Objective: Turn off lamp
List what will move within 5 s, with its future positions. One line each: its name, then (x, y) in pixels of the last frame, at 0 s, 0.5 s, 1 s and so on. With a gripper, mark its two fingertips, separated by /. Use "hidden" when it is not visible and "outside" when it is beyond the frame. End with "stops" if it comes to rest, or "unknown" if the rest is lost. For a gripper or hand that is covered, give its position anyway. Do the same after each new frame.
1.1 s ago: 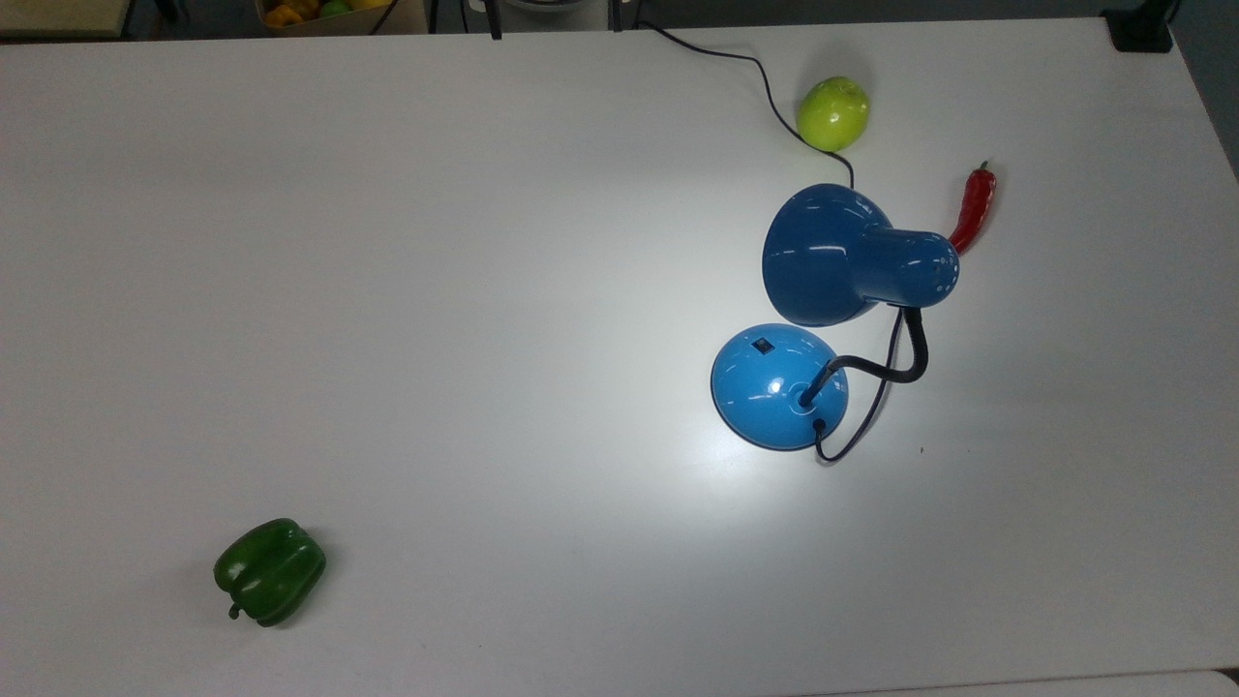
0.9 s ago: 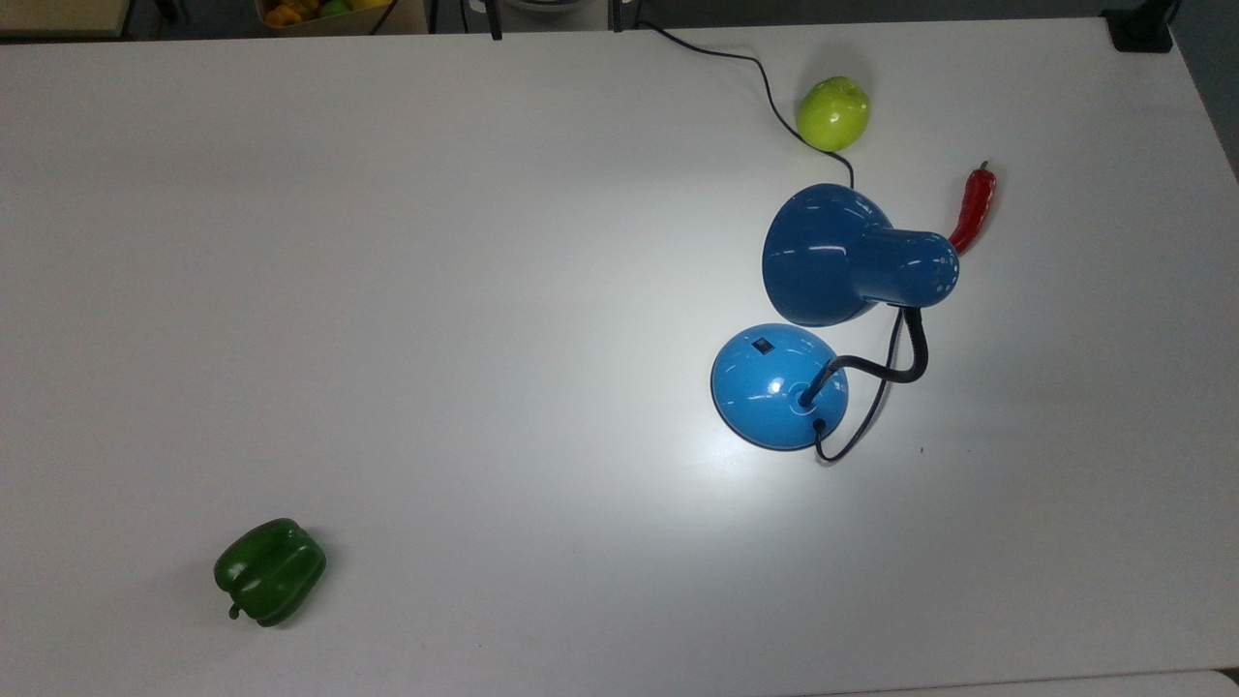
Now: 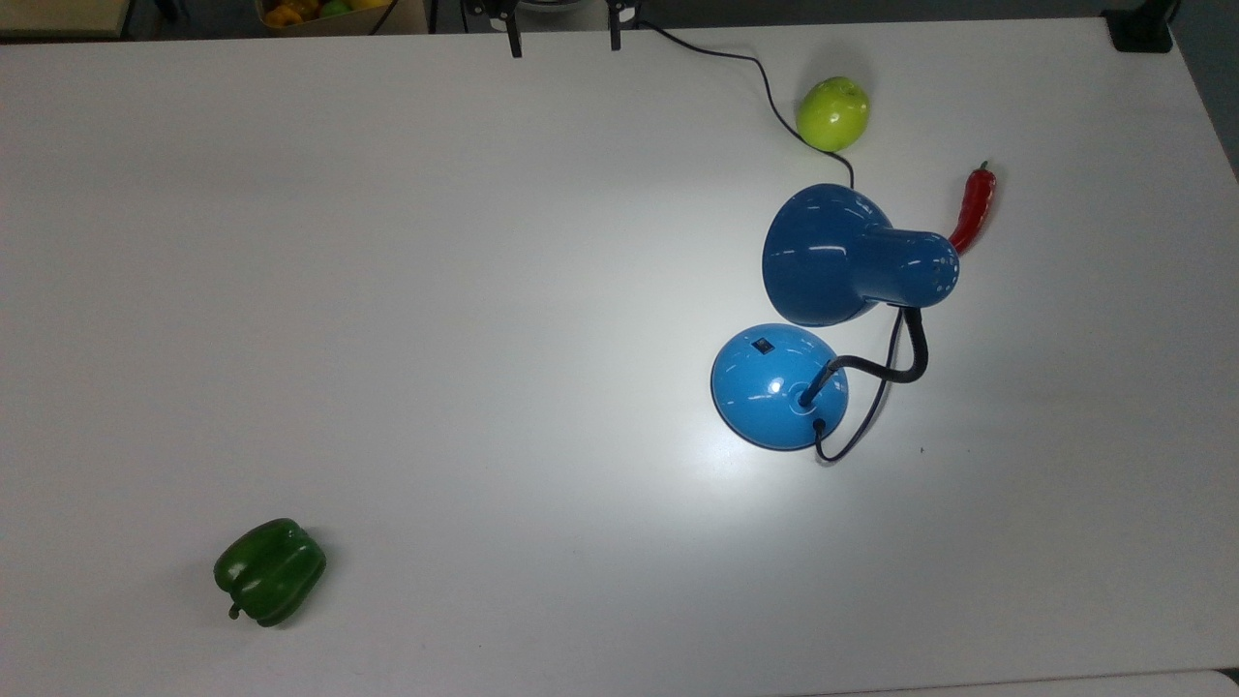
gripper: (522, 55)/(610, 50) (574, 65)/(578, 64) (587, 94)/(588, 94) (649, 170)/(650, 170) (688, 229)/(689, 229) (711, 282)/(712, 282) (735, 311)/(736, 310) (747, 328)/(748, 328) (760, 335)/(760, 335) (763, 343)/(764, 342) (762, 346)/(763, 346)

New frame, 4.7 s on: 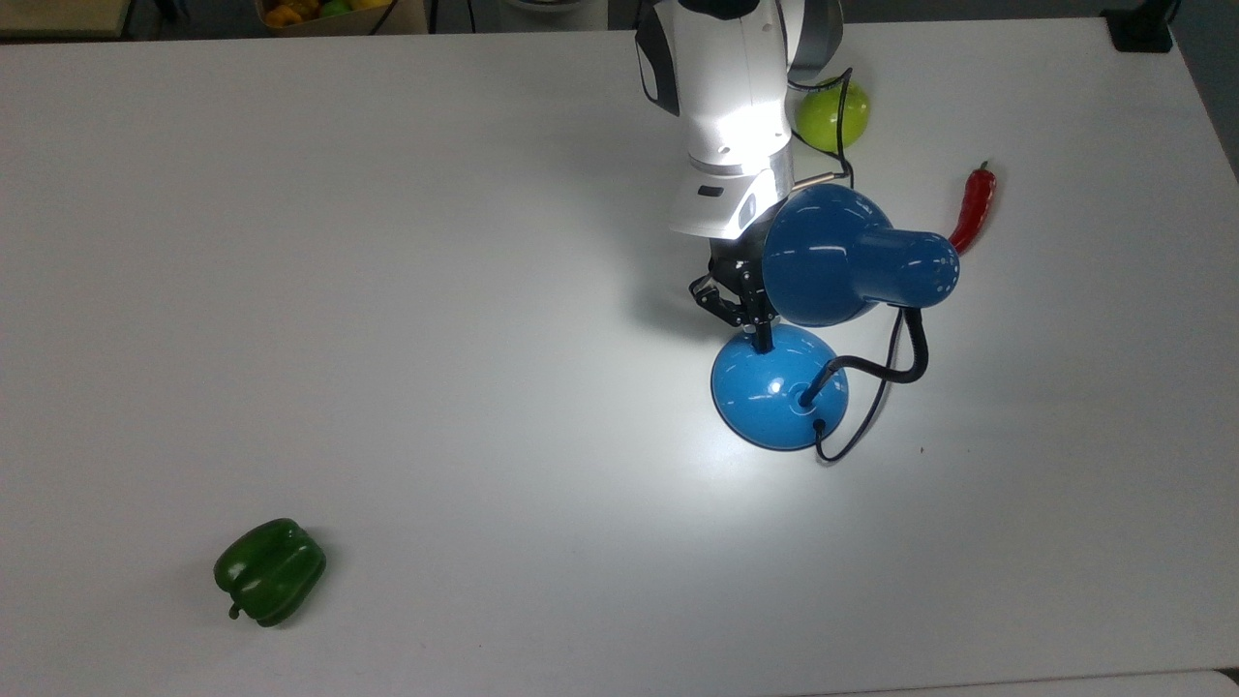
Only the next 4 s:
gripper: (762, 346)/(763, 346) (762, 346)/(763, 346) (761, 346)/(762, 346) (753, 340)/(754, 340) (734, 313)/(734, 313) (680, 209)/(711, 202) (589, 80)/(681, 69) outside (464, 2)/(571, 1)

